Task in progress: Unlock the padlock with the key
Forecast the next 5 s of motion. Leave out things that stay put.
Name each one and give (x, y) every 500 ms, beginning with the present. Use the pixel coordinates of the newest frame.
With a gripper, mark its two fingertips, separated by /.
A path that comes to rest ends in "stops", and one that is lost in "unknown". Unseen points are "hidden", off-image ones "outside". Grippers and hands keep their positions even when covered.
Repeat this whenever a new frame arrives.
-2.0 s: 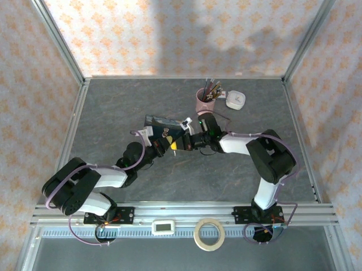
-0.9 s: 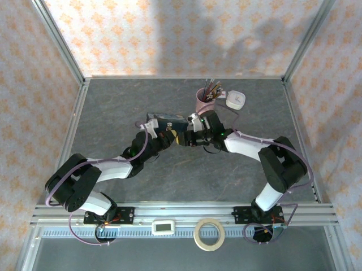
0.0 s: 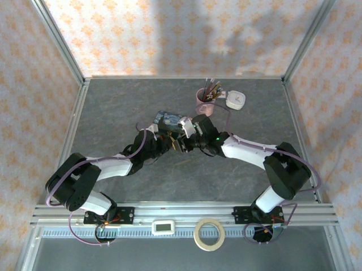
robot's left gripper: (173, 141)/(173, 140) (173, 138)/(174, 138) (173, 138)/(174, 138) (174, 138)/(174, 138) (172, 140)/(172, 140) (172, 140)/(172, 140) (169, 141)/(169, 141) (169, 146)/(174, 143) (148, 140)/(154, 133) (138, 137)/(145, 129) (138, 139)/(145, 131)
robot's right gripper: (174, 144)/(180, 140) (178, 150)/(183, 146) (177, 148)/(182, 144) (177, 144)/(177, 144) (175, 147)/(175, 147) (175, 147)/(176, 147) (181, 135)/(186, 134) (180, 135)/(186, 134) (168, 148)/(175, 144) (163, 149)/(173, 145) (167, 148)/(176, 143)

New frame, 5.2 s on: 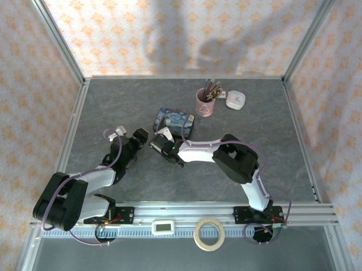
blue painted tin box: (174, 124) (175, 122) (172, 123) (170, 125) (170, 124) (171, 124) (170, 124) (168, 124) (164, 124) (162, 124) (160, 124)
small black padlock: hidden hidden (171, 137) (169, 137) (170, 137) (170, 138) (169, 138) (165, 138) (160, 138) (156, 138) (153, 137)
silver keys on ring: hidden (179, 154) (179, 150) (178, 149) (179, 150) (180, 150) (179, 149) (175, 148) (170, 147) (167, 146) (164, 145)
robot's left gripper: (139, 139)/(145, 131) (140, 138)/(146, 131) (150, 142)/(155, 137) (166, 139)/(169, 135) (169, 137)/(169, 136) (170, 136)/(170, 136) (170, 136)/(170, 136) (168, 136)/(168, 136) (161, 137)/(161, 137) (154, 135)/(154, 135) (151, 134)/(151, 134)
robot's right gripper: (169, 147)/(175, 143) (173, 145)/(175, 144) (171, 144)/(172, 143) (170, 147)/(171, 146) (171, 147)/(172, 147) (171, 148)/(174, 146) (178, 132)/(188, 130) (185, 123)/(196, 126) (184, 124)/(192, 128) (186, 126)/(195, 130) (170, 119)/(180, 124)

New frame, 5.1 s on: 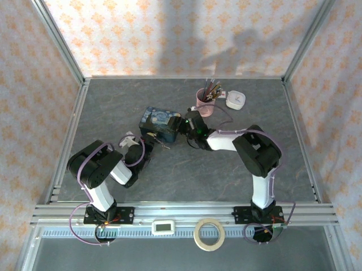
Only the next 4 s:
small black padlock: (153, 137) (150, 136) (154, 138) (173, 151) (178, 156) (184, 162) (186, 164) stops
silver keys on ring: (164, 145) (161, 144) (162, 145) (175, 161) (181, 166) (186, 172) (188, 174) stops
robot's left gripper: (151, 134)/(151, 134) (146, 135)/(146, 135) (149, 131)/(149, 131) (177, 150)/(177, 150) (185, 155)/(191, 154) (145, 121)/(161, 117) (99, 131)/(119, 122) (97, 129)/(117, 123) (98, 132)/(119, 127)
robot's right gripper: (170, 121)/(181, 126) (173, 122)/(182, 127) (177, 117)/(192, 120) (202, 117)/(220, 122) (221, 120)/(239, 126) (245, 118)/(264, 124) (249, 123)/(268, 130) stops

